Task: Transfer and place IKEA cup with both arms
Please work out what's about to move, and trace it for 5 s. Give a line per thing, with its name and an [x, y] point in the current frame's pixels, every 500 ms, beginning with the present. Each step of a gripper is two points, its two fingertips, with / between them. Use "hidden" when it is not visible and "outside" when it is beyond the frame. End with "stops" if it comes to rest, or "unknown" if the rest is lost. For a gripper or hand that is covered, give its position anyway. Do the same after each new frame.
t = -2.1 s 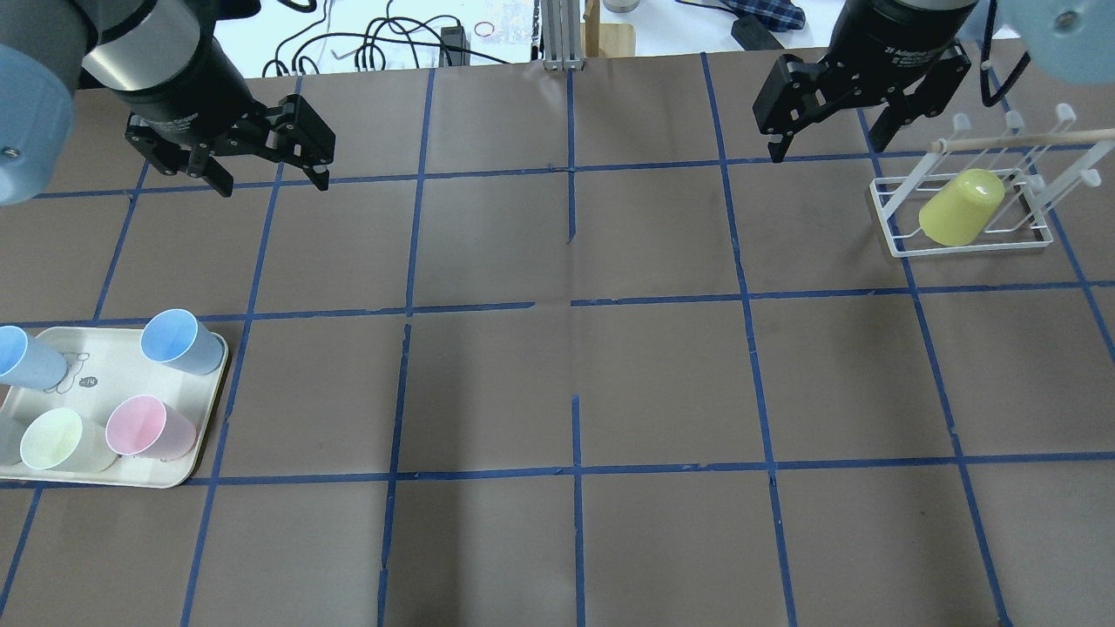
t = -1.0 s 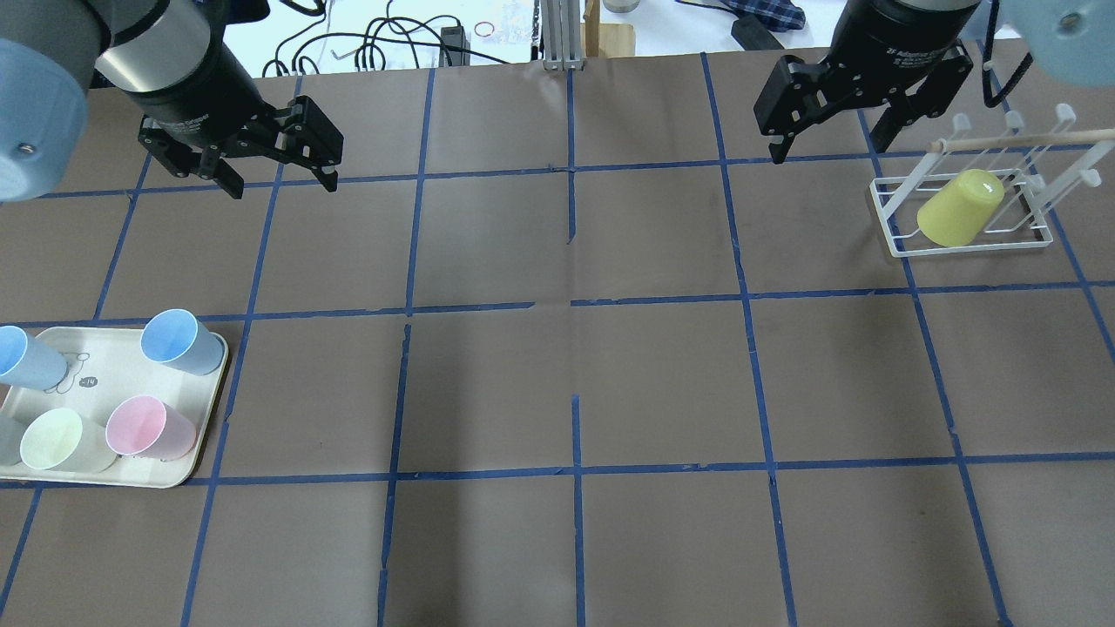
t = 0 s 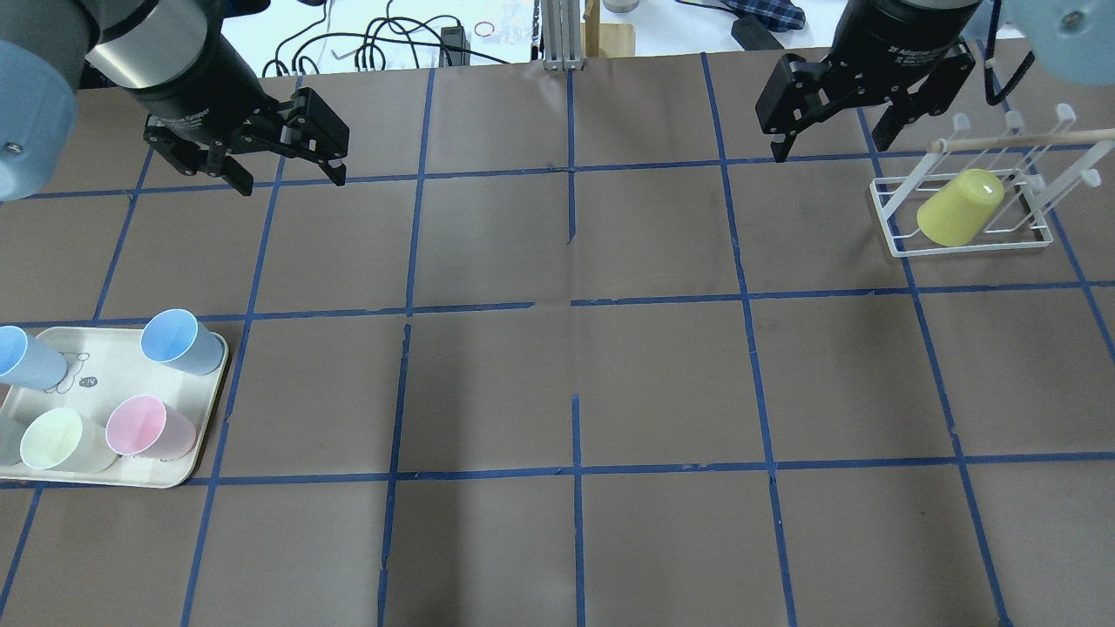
robot's left gripper: [255, 188]/[340, 178] [271, 189]/[353, 176] [275, 191]/[358, 178] [274, 189]/[356, 176] [272, 191]/[355, 177] [277, 194]/[360, 181] [277, 194]/[358, 181] [277, 195]/[358, 182] [280, 203]/[361, 190] [280, 204]/[361, 191] [302, 196]/[379, 177]
robot's right gripper: [782, 154]/[875, 144] [784, 152]/[877, 142] [782, 154]/[875, 144] [789, 151]/[881, 141] [891, 119]/[984, 112] [965, 135]/[1043, 126] [959, 169]/[1029, 164] [942, 194]/[1007, 189] [946, 199]/[993, 195] [960, 179]/[1008, 175] [973, 168]/[1026, 165]

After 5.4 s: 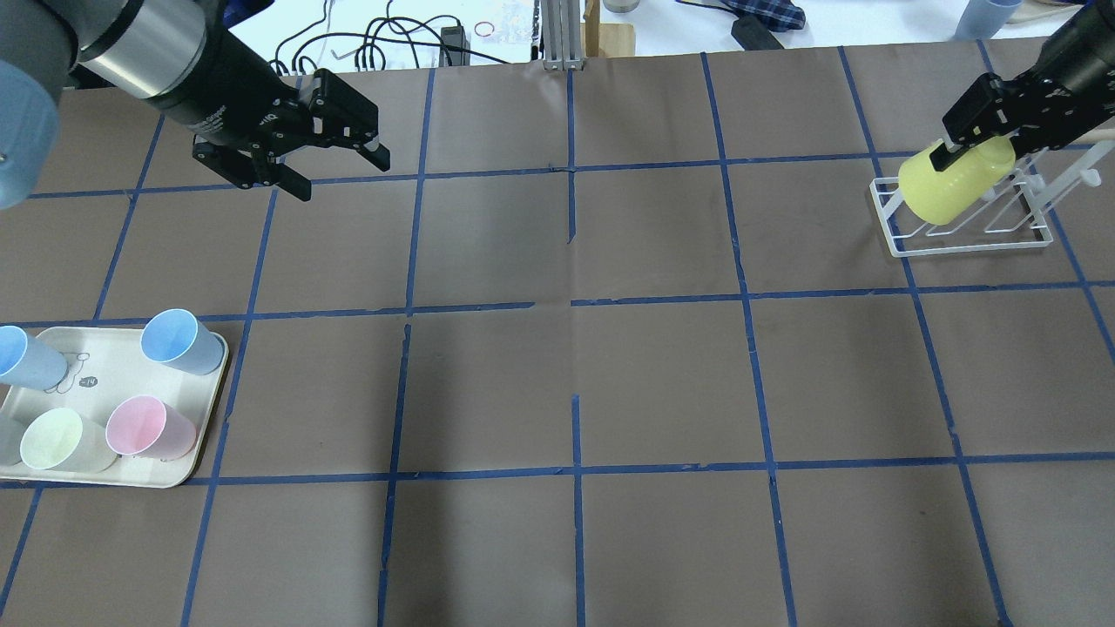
yellow cup: [955, 178] [851, 160] [740, 127] [658, 95] [609, 104] [589, 112] [590, 119] [591, 128] [594, 141] [591, 141] [564, 145]
robot's left gripper: [314, 193]/[386, 165] [372, 210]/[416, 153] [467, 203]/[463, 119] [513, 198]/[486, 111] [577, 202]/[546, 111] [582, 204]/[553, 112] [589, 199]/[564, 116] [593, 183]/[580, 139] [589, 183]/[589, 180] [587, 181]/[587, 178] [561, 179]/[561, 176]
robot's right gripper: [938, 161]/[987, 164] [838, 141]/[877, 158] [736, 92]/[762, 135] [655, 56]/[675, 116] [593, 69]/[615, 129] [590, 75]/[613, 134] [590, 82]/[614, 140] [590, 98]/[613, 154] [593, 85]/[619, 156] [611, 60]/[647, 145] [678, 57]/[719, 131]

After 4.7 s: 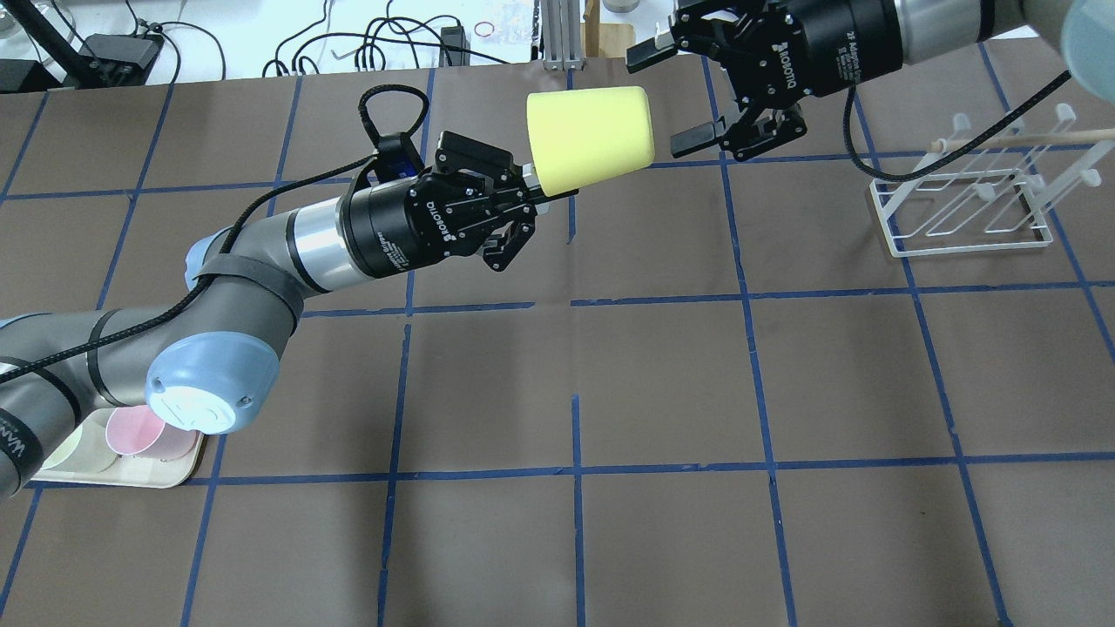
yellow cup: [589, 139] [545, 155] [496, 214] [424, 253] [326, 261] [213, 263] [105, 287] [80, 309] [96, 326] [100, 331] [101, 333]
robot's left gripper: [582, 178]/[581, 175] [532, 186]/[531, 183] [481, 247]/[481, 245] [398, 264]/[400, 263] [267, 265]/[269, 264] [122, 268]/[125, 268] [44, 291]/[46, 291] [42, 300]/[44, 301] [68, 317]/[70, 318] [75, 323]/[76, 323] [76, 324]/[78, 325]
robot's right gripper: [630, 67]/[670, 145] [703, 79]/[751, 144] [738, 157]/[807, 198] [735, 196]/[818, 211] [736, 188]/[822, 195] [738, 182]/[823, 188] stops

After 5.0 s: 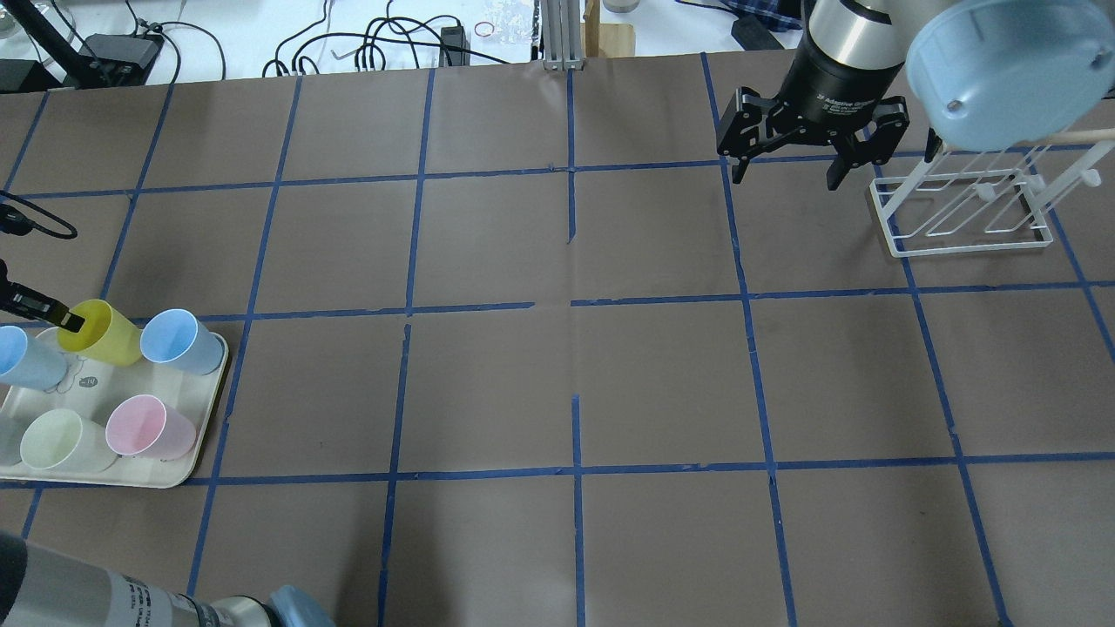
robot's left gripper: [76, 324]/[78, 325] [77, 325]/[79, 326] [68, 322]/[86, 327] [41, 303]/[86, 313] [63, 256]/[121, 262] [144, 206]/[218, 201] [243, 172]/[327, 163] [252, 169]/[338, 163] [236, 177]/[321, 170] [258, 183]/[344, 179] [253, 194]/[340, 193]

